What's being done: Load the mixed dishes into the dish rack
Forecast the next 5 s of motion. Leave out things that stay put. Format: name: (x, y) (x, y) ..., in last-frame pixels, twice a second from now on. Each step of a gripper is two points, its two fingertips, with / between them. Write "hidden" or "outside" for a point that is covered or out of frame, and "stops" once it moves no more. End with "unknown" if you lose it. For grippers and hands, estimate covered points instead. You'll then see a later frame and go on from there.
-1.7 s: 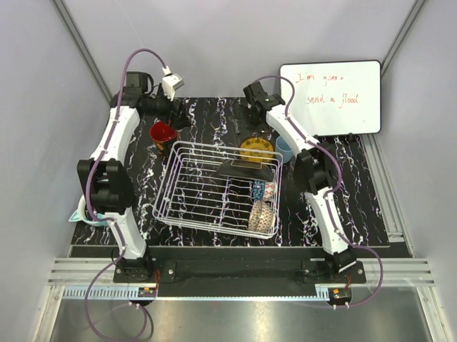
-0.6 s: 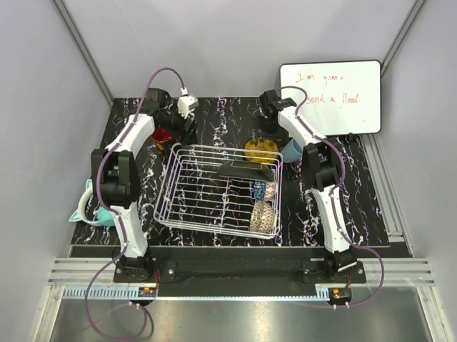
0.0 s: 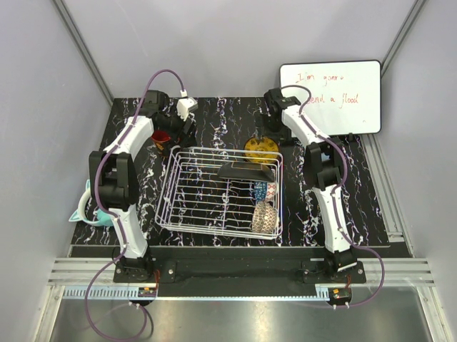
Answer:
yellow patterned plate: (261, 150) (259, 150) (253, 151) (247, 152) (248, 122) (251, 122) (249, 149) (245, 187) (244, 202) (242, 206) (240, 207)
robot's left gripper: (184, 131)/(197, 144) (184, 131)/(197, 144) (184, 131)/(196, 144) (181, 135)/(194, 148) (172, 124)/(187, 134) (161, 125)/(177, 133) (158, 134)/(176, 142) (156, 138)/(174, 146) (155, 143)/(173, 151) (154, 149)/(173, 157) (154, 149)/(173, 156)
robot's right gripper: (259, 144)/(280, 146) (265, 153)/(283, 156) (264, 157)/(270, 159) (264, 159)/(264, 159) (266, 125)/(266, 125) (273, 117)/(273, 117) (269, 154)/(269, 154) (264, 180)/(264, 180) (262, 187)/(262, 187) (255, 193)/(255, 193) (252, 198)/(252, 198)

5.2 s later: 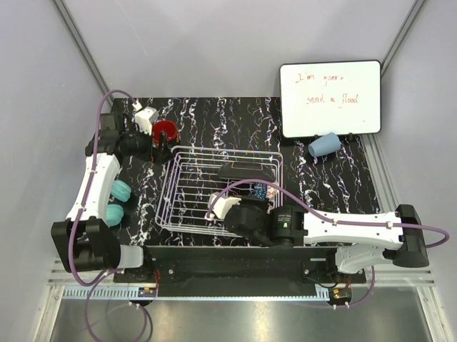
yellow patterned plate: (240, 207) (242, 199) (243, 193) (241, 194) (239, 194) (237, 198) (237, 206) (237, 212) stops
robot's left gripper: (154, 149)/(173, 156) (152, 152)/(171, 158) (150, 152)/(169, 158) (148, 152)/(167, 158) (147, 152)/(166, 157) (147, 153)/(166, 158) (146, 153)/(165, 159) (145, 152)/(164, 158) (138, 139)/(159, 138) (143, 141)/(164, 135) (143, 143)/(163, 137)
robot's right gripper: (251, 195)/(251, 195) (251, 193)/(251, 193) (256, 186)/(256, 186) (256, 189)/(256, 189) (250, 186)/(250, 186) (252, 193)/(252, 193) (251, 200)/(251, 200) (252, 220)/(257, 207) (249, 180)/(260, 169) (250, 178)/(261, 170) (258, 166)/(270, 161)

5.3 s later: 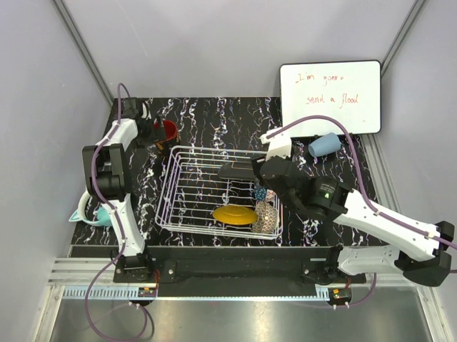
black skull mug with red interior: (166, 136) (166, 136) (170, 123) (181, 102) (195, 82) (211, 77) (219, 80) (216, 78) (212, 76) (211, 75) (212, 79)
robot's left gripper: (146, 147)/(165, 142) (157, 143)/(159, 143) (161, 133)/(162, 133) (172, 104)/(174, 103) (195, 75)/(196, 75) (213, 74)/(214, 74) (218, 77)/(218, 77) (213, 77)/(214, 77) (210, 76)/(211, 75) (209, 80)/(210, 79) (212, 93)/(220, 90)
robot's right gripper: (257, 168)/(277, 162) (261, 169)/(267, 168) (250, 170)/(272, 163) (240, 161)/(263, 156) (233, 123)/(233, 130) (231, 116)/(222, 118) (215, 115)/(208, 118) (211, 100)/(205, 105) (206, 100)/(203, 103) (206, 99)/(203, 103) (209, 107)/(207, 109)

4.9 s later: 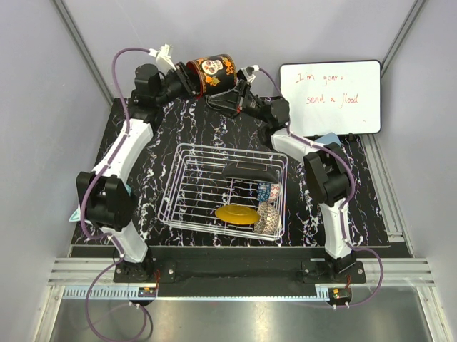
black skull mug with red interior: (211, 76) (213, 87) (210, 102) (197, 137) (189, 158) (185, 168) (185, 174) stops
robot's left gripper: (212, 83)/(214, 82) (200, 99)/(215, 101) (170, 133)/(182, 139) (155, 146)/(170, 148) (145, 144)/(160, 143) (144, 145)/(159, 144) (145, 149)/(159, 147) (145, 152)/(160, 150) stops
robot's right gripper: (207, 102)/(205, 104) (211, 114)/(211, 115) (216, 122)/(217, 123) (202, 164)/(205, 162) (210, 177)/(213, 175) (204, 183)/(206, 180) (204, 189)/(206, 186) (199, 193)/(208, 183) (197, 199)/(212, 180) (179, 193)/(194, 172) (179, 196)/(181, 192)

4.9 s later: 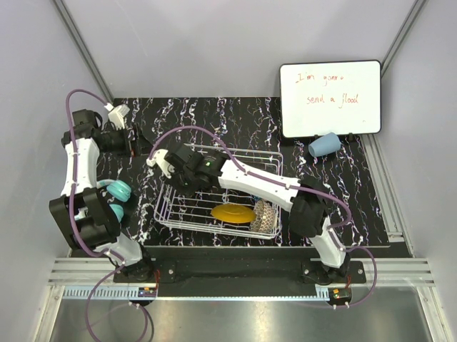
black skull mug with red interior: (184, 176) (186, 168) (188, 164) stops
light blue cup: (324, 145) (324, 145) (324, 145) (324, 145) (324, 145) (324, 145) (316, 150) (315, 159) (321, 167) (324, 173) (321, 178)
robot's left gripper: (143, 152)/(157, 150) (143, 154)/(157, 152) (143, 169)/(158, 170) (148, 166)/(163, 169) (150, 167)/(165, 170) (148, 166)/(164, 169) (147, 163)/(162, 167) (147, 161)/(162, 165) stops
robot's right gripper: (181, 194)/(182, 191) (187, 189)/(190, 185) (195, 182)/(205, 171) (288, 117)/(316, 121) (325, 135)/(342, 151) (333, 131)/(350, 145) (320, 134)/(334, 146) (316, 146)/(328, 158) (325, 140)/(340, 152) (327, 149)/(343, 161) (318, 168)/(331, 181)

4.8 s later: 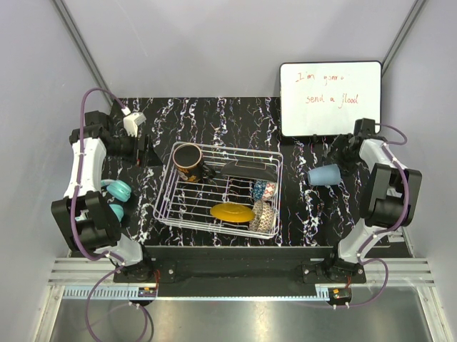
light blue cup: (324, 175) (316, 181) (314, 168) (293, 139) (244, 112) (215, 116) (201, 121) (195, 121) (187, 143) (180, 166) (178, 191)
robot's left gripper: (147, 159)/(162, 163) (147, 158)/(162, 162) (147, 158)/(162, 162) (148, 139)/(162, 141) (172, 126)/(176, 124) (186, 124)/(189, 121) (194, 121)/(197, 117) (199, 124)/(202, 121) (187, 128)/(193, 129) (169, 159)/(178, 170) (173, 193)/(180, 206)
robot's right gripper: (322, 161)/(337, 173) (314, 178)/(322, 187) (314, 171)/(314, 171) (298, 133)/(298, 133) (244, 118)/(244, 118) (224, 118)/(224, 118) (210, 122)/(210, 122) (204, 121)/(204, 121) (220, 124)/(219, 132) (274, 116)/(272, 122) (277, 124)/(278, 129)

